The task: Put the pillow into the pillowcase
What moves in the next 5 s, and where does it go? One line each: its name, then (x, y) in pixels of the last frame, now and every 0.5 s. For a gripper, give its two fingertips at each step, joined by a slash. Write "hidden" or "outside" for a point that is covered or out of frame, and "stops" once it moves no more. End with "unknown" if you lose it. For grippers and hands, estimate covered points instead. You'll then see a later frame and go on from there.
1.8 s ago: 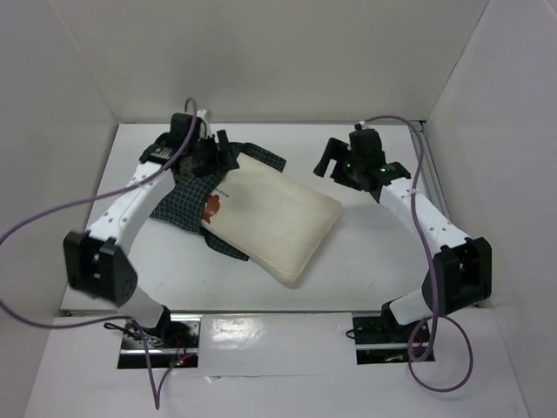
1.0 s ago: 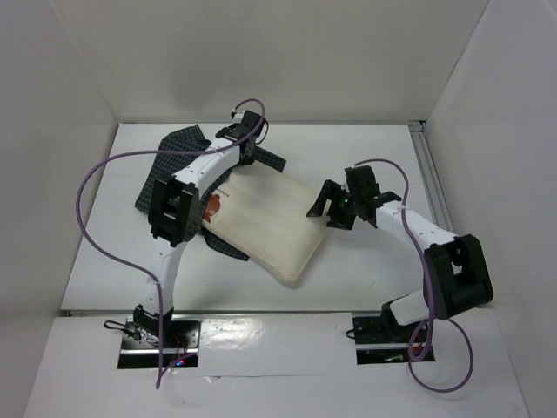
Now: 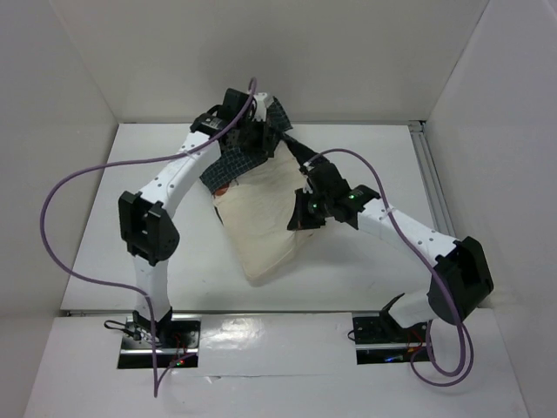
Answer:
cream pillow: (264, 207) (253, 226) (257, 232) (257, 233) (257, 233) (257, 233) (251, 224) (229, 213) (253, 208) stops
dark checked pillowcase: (252, 152) (234, 167) (234, 169) (234, 170) (234, 171) (234, 171) (232, 164) (267, 165) (326, 177) (335, 181) (335, 182)
robot's left gripper: (273, 156)/(273, 156) (261, 176)/(283, 178) (258, 168)/(269, 168) (259, 189)/(284, 188) (268, 199)/(280, 199) (274, 197)/(274, 197) (265, 184)/(265, 184) (239, 172)/(239, 172) (270, 189)/(270, 189) (245, 182)/(272, 180) (183, 176)/(208, 166)
robot's right gripper: (289, 227)/(289, 227) (273, 241)/(285, 241) (303, 188)/(327, 193) (299, 173)/(323, 176) (292, 175)/(314, 176) (291, 173)/(308, 173) (290, 183)/(290, 183) (274, 207)/(274, 207) (290, 232)/(290, 232) (298, 227)/(322, 224) (243, 216)/(270, 211)

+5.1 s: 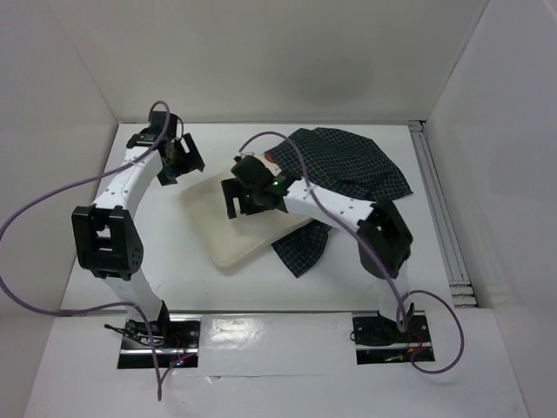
cream pillow: (253, 210) (278, 223) (315, 228) (325, 229) (333, 229) (335, 232) (339, 232) (340, 232) (338, 232) (333, 230) (332, 230)
dark checked pillowcase: (335, 182) (343, 176) (345, 169) (343, 171) (341, 172) (337, 172) (340, 172) (338, 172) (338, 172) (332, 172) (330, 172)
robot's left gripper: (177, 181)/(201, 169) (182, 183)/(205, 172) (211, 194)/(234, 185) (215, 206)/(237, 199) (256, 213)/(275, 211) (277, 218)/(294, 217) (283, 217)/(298, 217) (284, 215)/(301, 216) (277, 213)/(295, 215) (266, 213)/(285, 215) (293, 212)/(293, 212)
robot's right gripper: (231, 213)/(256, 208) (291, 224)/(291, 224) (292, 185)/(321, 190) (297, 198)/(297, 198) (316, 197)/(316, 197) (317, 201)/(317, 201) (321, 201)/(321, 201) (323, 200)/(323, 200) (323, 200)/(323, 200) (321, 197)/(321, 197) (319, 196)/(319, 196)

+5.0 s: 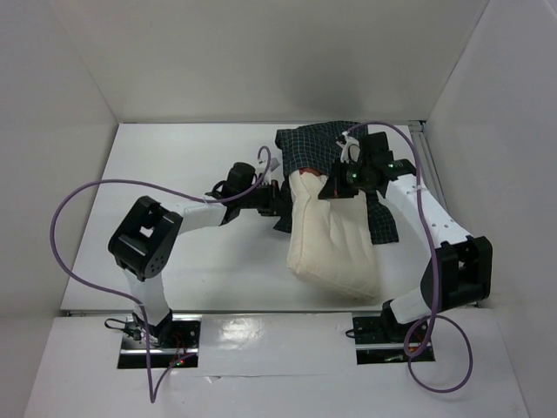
cream pillow: (332, 230) (315, 205) (310, 178) (288, 224) (271, 224) (232, 229) (209, 235) (210, 228) (213, 215) (235, 211) (261, 219)
dark checked pillowcase: (330, 172) (285, 167) (263, 164) (235, 174) (231, 173) (222, 173) (218, 174) (217, 173) (230, 168) (269, 170) (304, 179)
robot's left gripper: (293, 212)/(293, 212) (279, 221)/(279, 221) (277, 208)/(277, 208) (238, 214)/(252, 215) (241, 206)/(254, 204) (237, 204)/(262, 204) (226, 220)/(253, 223) (236, 214)/(236, 214) (235, 203)/(235, 203) (250, 176)/(250, 176) (263, 202)/(289, 201)
robot's right gripper: (319, 196)/(319, 196) (297, 177)/(297, 177) (288, 150)/(288, 150) (250, 202)/(271, 200) (332, 197)/(347, 202) (279, 218)/(302, 222) (284, 214)/(307, 219) (257, 212)/(278, 213) (257, 209)/(257, 209) (253, 252)/(253, 252) (292, 249)/(318, 246)

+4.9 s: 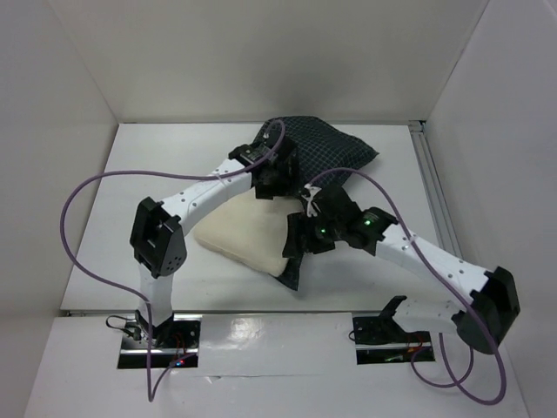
cream pillow: (261, 219) (262, 219) (297, 220) (323, 223) (328, 220) (324, 219) (323, 219) (309, 204) (292, 198) (284, 210) (283, 216)
dark checked pillowcase: (305, 179) (301, 182) (306, 180) (312, 177) (314, 182) (310, 187) (308, 188) (292, 186) (273, 182) (267, 190) (267, 193)
robot's left gripper: (272, 197)/(296, 195) (204, 184)/(227, 174) (199, 198)/(220, 189) (222, 219)/(242, 212) (249, 241)/(270, 239) (261, 233)/(282, 234) (277, 222)/(285, 223) (274, 226)/(274, 226) (268, 215)/(268, 215) (232, 234)/(247, 235) (254, 203)/(273, 207)
robot's right gripper: (283, 254)/(304, 250) (261, 217)/(289, 212) (308, 223)/(308, 223) (279, 212)/(308, 207) (306, 216)/(306, 216) (302, 203)/(302, 203) (302, 204)/(302, 204) (283, 194)/(283, 194) (275, 161)/(275, 161) (256, 204)/(281, 199) (328, 211)/(352, 221)

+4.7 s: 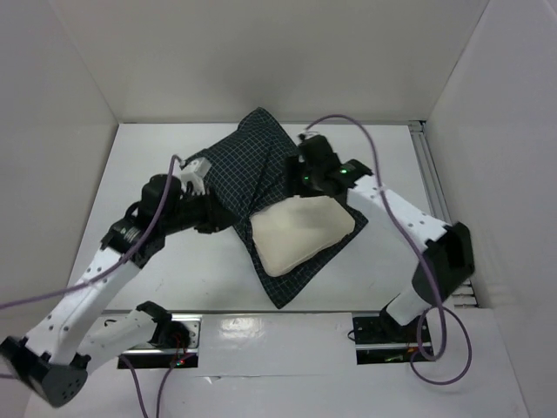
cream pillow: (283, 216) (283, 216) (283, 216) (282, 215) (273, 209) (264, 202) (254, 222) (251, 223) (251, 223) (251, 223) (246, 210)
dark checked pillowcase: (267, 193) (267, 193) (267, 193) (266, 193) (257, 188) (225, 186) (219, 218) (215, 219) (215, 219) (215, 218) (225, 195)
robot's left gripper: (237, 218)/(239, 218) (255, 198)/(275, 204) (257, 203)/(274, 212) (265, 201)/(266, 201) (293, 205)/(293, 205) (300, 195)/(300, 195) (264, 204)/(281, 207) (255, 176)/(274, 177) (255, 184)/(270, 186) (266, 186)/(266, 186) (285, 174)/(285, 174)
robot's right gripper: (286, 191)/(304, 191) (325, 227)/(348, 239) (314, 232)/(333, 247) (310, 236)/(327, 251) (306, 223)/(306, 223) (295, 207)/(295, 207) (283, 215)/(295, 218) (299, 201)/(318, 208) (294, 198)/(313, 206) (292, 201)/(292, 201) (276, 199)/(276, 199)

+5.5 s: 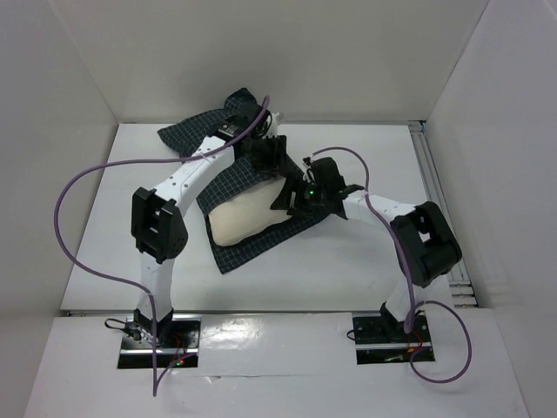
cream pillow: (243, 192) (244, 189) (244, 188) (262, 161) (262, 152) (259, 140) (251, 136) (250, 135) (252, 140) (255, 145) (268, 162)
dark checked pillowcase: (239, 173) (238, 172) (239, 171) (253, 165) (252, 158) (254, 153) (249, 150) (247, 149) (250, 153) (262, 165) (276, 176)
robot's left gripper: (276, 176)/(289, 176) (248, 198)/(269, 206) (235, 213)/(254, 226) (268, 176)/(268, 176) (272, 168)/(272, 168) (270, 152)/(270, 152) (260, 146)/(260, 146) (258, 146)/(258, 146) (259, 151)/(259, 151) (257, 156)/(257, 156) (267, 177)/(267, 177)
robot's right gripper: (272, 206)/(287, 211) (298, 208)/(315, 215) (307, 216)/(327, 225) (307, 214)/(325, 223) (294, 190)/(307, 197) (270, 172)/(285, 180) (259, 164)/(273, 169) (256, 148)/(267, 151) (274, 153)/(274, 153) (298, 175)/(298, 175) (317, 182)/(317, 182)

